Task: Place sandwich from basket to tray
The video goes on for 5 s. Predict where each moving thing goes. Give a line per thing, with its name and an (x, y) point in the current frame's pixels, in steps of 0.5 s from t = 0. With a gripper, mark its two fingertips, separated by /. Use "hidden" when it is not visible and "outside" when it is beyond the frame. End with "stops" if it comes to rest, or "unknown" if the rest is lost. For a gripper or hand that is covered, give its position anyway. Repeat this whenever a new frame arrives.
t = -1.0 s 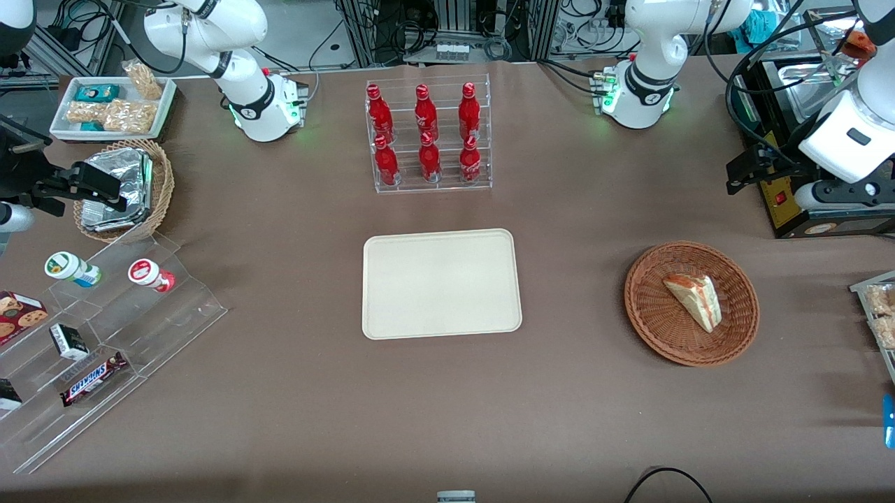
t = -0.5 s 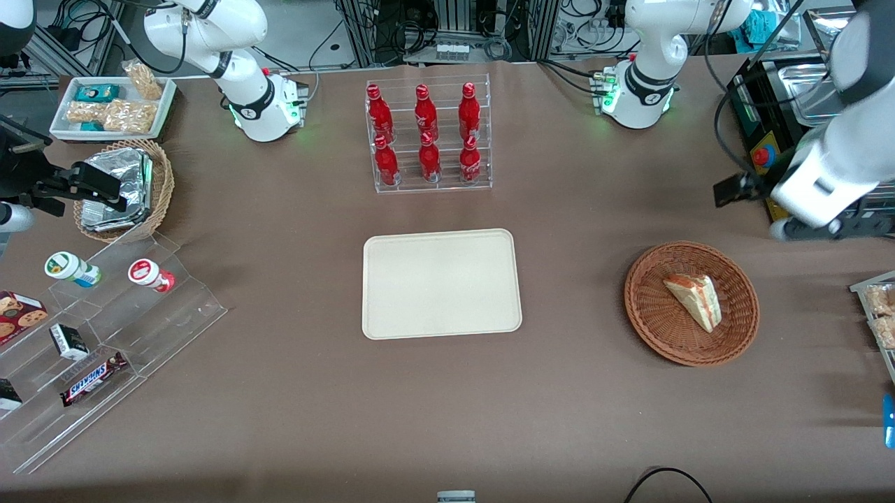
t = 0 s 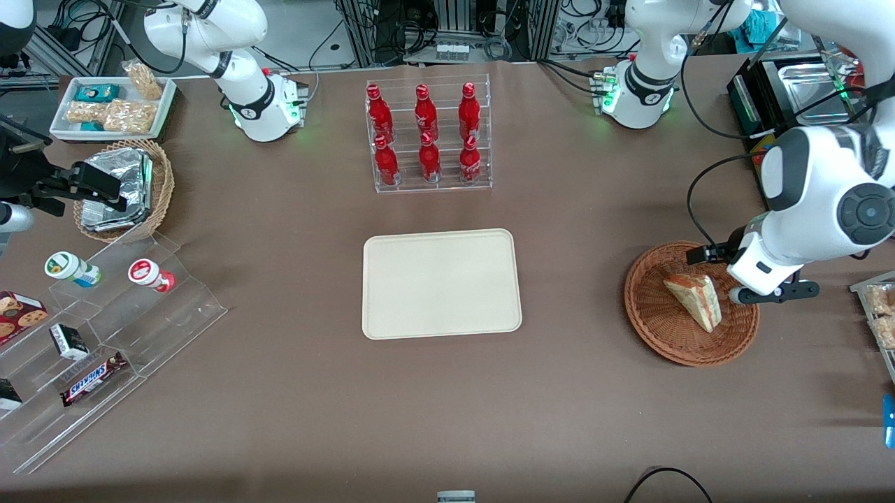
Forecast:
triangular sandwich: (696, 300) (696, 300) (696, 300) (684, 297) (658, 289) (579, 288) (490, 284) (445, 281) stops
gripper: (693, 260)/(737, 255) (683, 282)/(717, 264) (688, 297)/(714, 272) (690, 294)/(703, 279) (677, 280)/(683, 276) (573, 273)/(579, 272) (468, 264)/(474, 263) (441, 268)/(447, 267) (435, 266)/(445, 264) (420, 267)/(455, 260) (475, 264)/(513, 250)

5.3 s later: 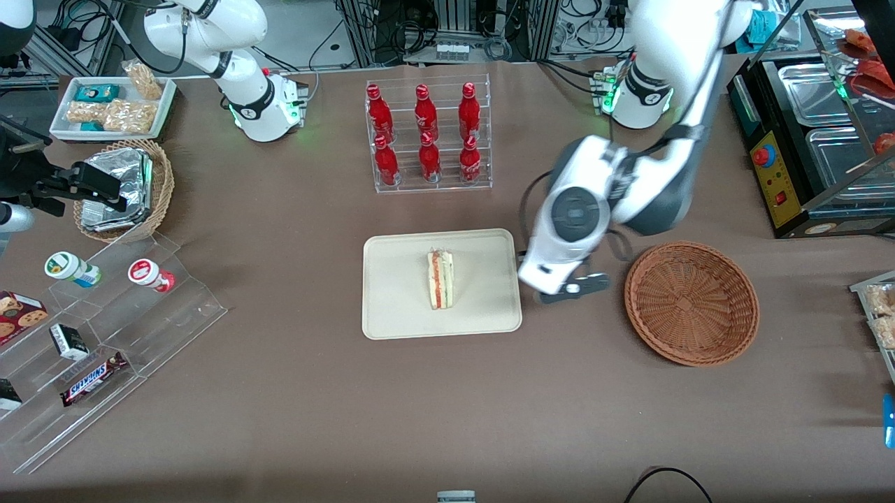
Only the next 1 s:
gripper: (534, 265)/(575, 254) (617, 236)/(666, 234) (684, 205)/(737, 210)

